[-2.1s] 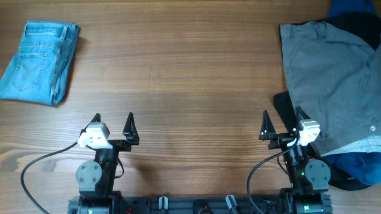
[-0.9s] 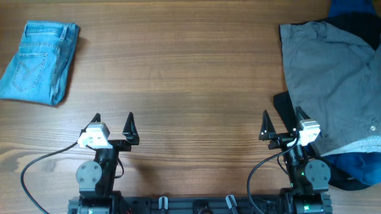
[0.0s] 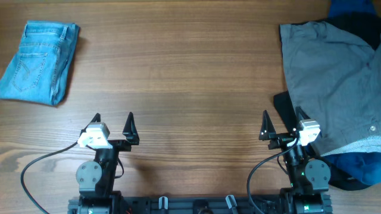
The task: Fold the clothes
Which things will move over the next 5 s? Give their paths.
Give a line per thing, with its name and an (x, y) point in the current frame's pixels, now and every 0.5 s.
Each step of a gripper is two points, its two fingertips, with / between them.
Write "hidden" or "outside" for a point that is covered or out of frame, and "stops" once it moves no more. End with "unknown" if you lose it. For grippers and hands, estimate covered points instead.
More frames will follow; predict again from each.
grey shorts: (337, 86) (337, 86) (337, 86) (337, 86) (337, 86) (337, 85) (329, 82) (319, 85) (319, 86) (319, 86) (249, 98)
robot's left gripper: (99, 114)/(130, 114) (100, 114)/(130, 114) (102, 113)/(131, 111) (105, 102)/(134, 99) (106, 103)/(135, 99) (106, 103)/(135, 99) (106, 103)/(135, 99) (106, 103)/(135, 99) (109, 105)/(137, 101) stops
robot's right gripper: (265, 112)/(296, 108) (265, 112)/(296, 108) (271, 112)/(301, 112) (268, 95)/(299, 98) (293, 115)/(314, 121) (299, 118)/(299, 118) (257, 77)/(258, 77) (199, 90)/(209, 89) (223, 110)/(245, 108) (229, 119)/(230, 119) (167, 119)/(177, 112)

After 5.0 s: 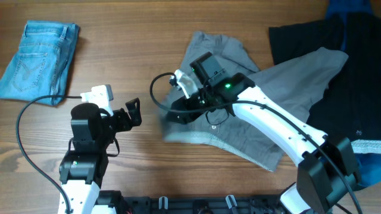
grey shorts: (249, 98) (246, 98) (246, 98) (213, 98) (199, 94) (199, 88) (199, 83) (198, 81) (198, 81) (195, 82) (186, 84)
robot's left gripper: (109, 105)/(137, 101) (124, 111)/(147, 103) (160, 134)/(171, 124) (127, 106)/(127, 106) (111, 95)/(114, 92) (111, 98)/(114, 95) (105, 73)/(105, 73) (102, 91)/(121, 74) (145, 125)/(167, 110) (181, 139)/(181, 139) (99, 124)/(106, 113)
robot's right gripper: (167, 119)/(177, 112) (232, 88)/(259, 93) (240, 88)/(266, 95) (235, 66)/(260, 69) (200, 55)/(219, 48) (201, 53)/(207, 51) (250, 25)/(250, 25) (250, 59)/(275, 58) (250, 70)/(280, 71) (251, 77)/(280, 81) (243, 74)/(271, 79)

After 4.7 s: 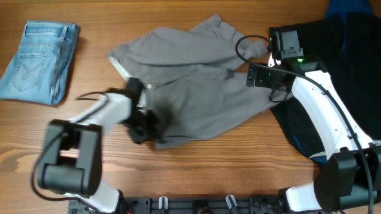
grey shorts: (192, 83) (182, 85) (171, 87) (171, 87) (171, 87) (170, 85) (178, 77) (195, 78) (200, 81) (201, 82) (203, 77)
robot's left gripper: (162, 140)/(162, 140) (100, 137)/(113, 118) (103, 147)/(120, 130) (112, 142)/(116, 137) (114, 140)/(114, 140) (114, 142)/(114, 142) (103, 114)/(103, 114) (98, 105)/(98, 105) (112, 95)/(112, 94) (137, 109)/(147, 101) (129, 101)/(135, 96)
robot's right gripper: (251, 78)/(280, 82) (237, 78)/(264, 83) (237, 106)/(262, 123) (230, 135)/(251, 156) (229, 148)/(242, 163) (234, 148)/(234, 148) (258, 98)/(259, 99) (287, 71)/(288, 71) (277, 61)/(278, 62) (277, 68)/(277, 68) (277, 69)/(277, 70)

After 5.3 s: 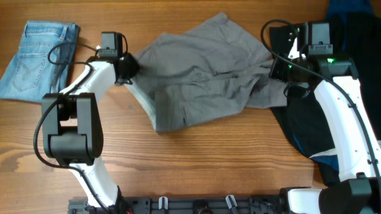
grey shorts: (204, 74) (206, 71) (207, 70) (207, 70) (208, 69) (208, 69) (207, 70) (203, 63) (198, 56) stops
robot's left gripper: (132, 69)/(132, 69) (126, 82)/(140, 70) (147, 83)/(159, 78) (150, 83)/(158, 79) (154, 89)/(163, 85) (154, 79)/(163, 76) (158, 83)/(158, 83) (121, 77)/(121, 76) (113, 52)/(113, 52) (109, 53)/(115, 48) (133, 80)/(140, 75)
robot's right gripper: (277, 71)/(277, 71) (273, 70)/(273, 70) (273, 72)/(273, 72) (273, 72)/(273, 72) (273, 72)/(273, 72) (273, 72)/(273, 72) (274, 73)/(274, 73) (280, 40)/(281, 40) (264, 13)/(265, 14) (238, 17)/(252, 18) (250, 52)/(266, 55)

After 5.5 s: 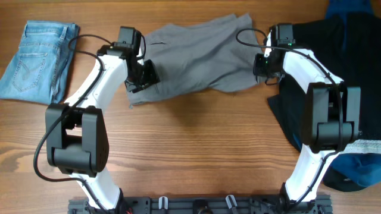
grey shorts: (198, 59) (208, 77) (210, 79) (210, 79) (210, 79) (210, 79) (210, 79) (210, 79) (213, 72) (216, 68) (215, 73)
robot's left gripper: (146, 87)/(159, 81) (145, 96)/(157, 90) (122, 52)/(139, 42) (145, 61)/(145, 61) (138, 56)/(138, 56) (138, 56)/(138, 56) (138, 57)/(138, 57) (138, 59)/(138, 59) (133, 48)/(133, 48) (123, 35)/(125, 34) (116, 66)/(133, 54)
robot's right gripper: (261, 74)/(262, 75) (273, 112)/(274, 112) (267, 53)/(290, 61) (267, 51)/(290, 59) (265, 48)/(287, 56) (260, 50)/(274, 55) (268, 53)/(268, 53) (263, 45)/(278, 50) (276, 41)/(277, 41) (280, 15)/(281, 15) (263, 42)/(284, 49)

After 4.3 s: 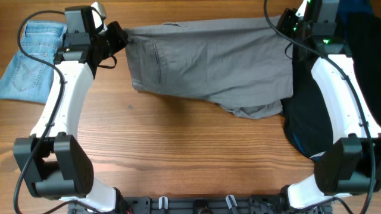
grey shorts: (217, 63) (215, 73) (215, 73) (215, 74) (215, 75) (200, 76) (189, 85) (190, 91) (197, 94) (202, 98) (204, 100)
robot's left gripper: (126, 34)/(126, 34) (115, 50)/(130, 39) (115, 72)/(135, 59) (131, 77)/(149, 65) (149, 80)/(149, 80) (129, 63)/(129, 63) (141, 59)/(142, 59) (148, 68)/(148, 68) (173, 77)/(173, 77) (214, 91)/(222, 91) (177, 53)/(190, 50)
robot's right gripper: (287, 15)/(287, 16) (267, 29)/(283, 34) (256, 51)/(276, 59) (229, 67)/(247, 72) (223, 69)/(242, 74) (211, 87)/(215, 88) (164, 116)/(167, 115) (199, 101)/(207, 101) (230, 105)/(239, 107) (229, 109)/(240, 111) (250, 77)/(266, 81)

